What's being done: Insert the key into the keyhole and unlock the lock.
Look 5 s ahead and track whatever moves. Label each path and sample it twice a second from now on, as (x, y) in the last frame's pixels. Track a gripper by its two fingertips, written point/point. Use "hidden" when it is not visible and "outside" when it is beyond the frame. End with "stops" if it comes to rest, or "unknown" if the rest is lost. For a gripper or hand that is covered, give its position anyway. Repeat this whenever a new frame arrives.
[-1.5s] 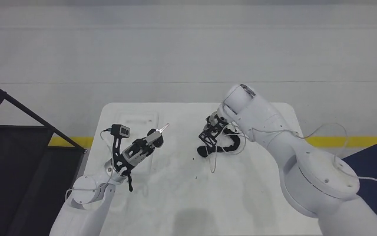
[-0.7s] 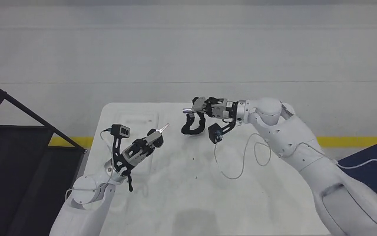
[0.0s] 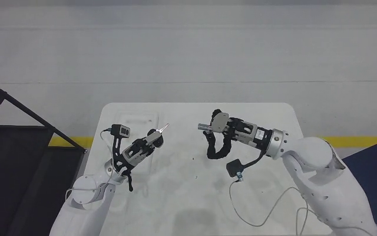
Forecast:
small silver key: (163, 129) (163, 129) (163, 129) (163, 129) (175, 131) (182, 133) (183, 140) (185, 141) (186, 139) (189, 139) (192, 134)
black chain lock with silver cylinder: (217, 139) (207, 141) (198, 143) (203, 133) (200, 135) (199, 135) (199, 133) (198, 135) (202, 134) (199, 134) (205, 132)
robot's left gripper: (162, 133)/(161, 133) (162, 133)/(161, 133) (162, 133)/(161, 133) (162, 133)/(161, 133) (164, 134)/(164, 134) (183, 135)/(183, 135) (181, 143)/(181, 143) (184, 144)/(184, 144) (185, 142)/(185, 142) (188, 142)/(188, 142) (193, 125)/(193, 125)
robot's right gripper: (212, 123)/(212, 122) (204, 130)/(204, 129) (196, 134)/(196, 134) (198, 124)/(198, 124) (202, 121)/(202, 120) stops

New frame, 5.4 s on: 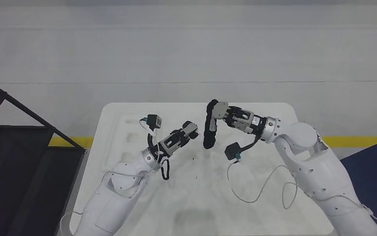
small silver key: (196, 132) (183, 110) (182, 109) (181, 109) (181, 109) (182, 107) (182, 104) (181, 102) stops
black chain lock with silver cylinder: (211, 126) (225, 117) (210, 127) (195, 132) (189, 131) (190, 127) (189, 124) (188, 121) stops
robot's left gripper: (197, 125)/(197, 125) (180, 104)/(180, 104) stops
robot's right gripper: (212, 111)/(212, 111) (229, 100)/(229, 99) (215, 111)/(215, 110) (191, 117)/(191, 116) (185, 118)/(185, 117) (188, 113)/(188, 112) (188, 107)/(188, 106) (186, 104)/(186, 103) (188, 102)/(188, 101) (196, 102)/(196, 102) (192, 104)/(192, 103)

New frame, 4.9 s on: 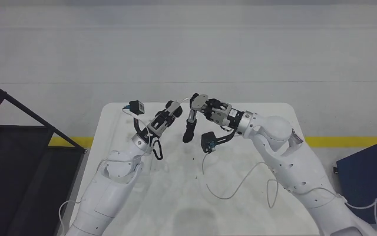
small silver key: (182, 101) (181, 100) (180, 99) (180, 99) (180, 99) (180, 99) (180, 99) (180, 99) (187, 102) (194, 106) (195, 108)
black chain lock with silver cylinder: (191, 120) (190, 118) (189, 115) (194, 112) (220, 108) (215, 109) (211, 111) (215, 112) stops
robot's left gripper: (179, 103)/(179, 103) (179, 103)/(179, 103) (179, 103)/(179, 103) (179, 103)/(179, 103) (179, 103)/(179, 103) (179, 103)/(179, 103) (179, 103)/(179, 103) (179, 103)/(179, 103) (188, 109)/(188, 109) (194, 110)/(194, 110) (194, 114)/(194, 114)
robot's right gripper: (192, 104)/(192, 103) (191, 103)/(191, 102) (185, 98)/(185, 97) (194, 95)/(194, 94) (218, 92)/(218, 92) (216, 94)/(216, 94) (216, 92)/(216, 91) (218, 91)/(218, 91) stops

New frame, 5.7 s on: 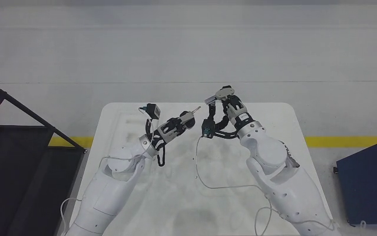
small silver key: (195, 110) (196, 110) (196, 110) (196, 112) (196, 113) (195, 112) (196, 113) (197, 112) (196, 112) (194, 117) (193, 119)
robot's left gripper: (194, 115)/(194, 115) (194, 115)/(194, 114) (194, 115)/(194, 115) (194, 118)/(194, 117) (194, 118)/(194, 117) (194, 117)/(194, 117) (194, 118)/(194, 117) (197, 115)/(197, 115) (194, 119)/(194, 119) (193, 124)/(192, 124) (192, 123)/(192, 122)

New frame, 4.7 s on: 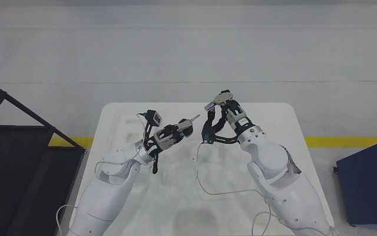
small silver key: (193, 119) (193, 119) (192, 120) (193, 120) (197, 120) (196, 120) (192, 118) (180, 113) (177, 112) stops
black chain lock with silver cylinder: (215, 115) (215, 115) (215, 115) (215, 115) (222, 118) (214, 126) (213, 126) (213, 117) (211, 117) (209, 120) (206, 123)
robot's left gripper: (192, 123)/(192, 123) (192, 123)/(192, 122) (191, 125)/(191, 125) (193, 125)/(192, 125) (197, 124)/(196, 124) (195, 124)/(195, 124) (192, 123)/(191, 123) (182, 119)/(181, 119) (174, 117)/(173, 117) stops
robot's right gripper: (219, 97)/(219, 96) (219, 97)/(219, 96) (219, 97)/(219, 96) (219, 97)/(219, 96) (227, 100)/(227, 100) (219, 109)/(219, 109) (216, 113)/(216, 112) (221, 101)/(221, 100) (218, 102)/(218, 101) (210, 106)/(210, 105) (207, 108)/(207, 108)

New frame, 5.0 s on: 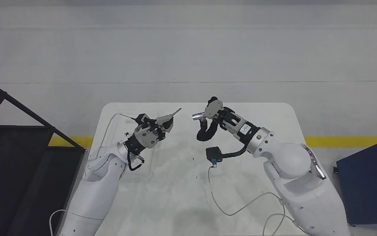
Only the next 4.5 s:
small silver key: (174, 113) (179, 118) (182, 122) (183, 123) (184, 122) stops
robot's left gripper: (174, 117)/(173, 117) (179, 125)/(179, 125) (181, 126)/(181, 125) (179, 129)/(179, 129) (182, 126)/(182, 126) stops

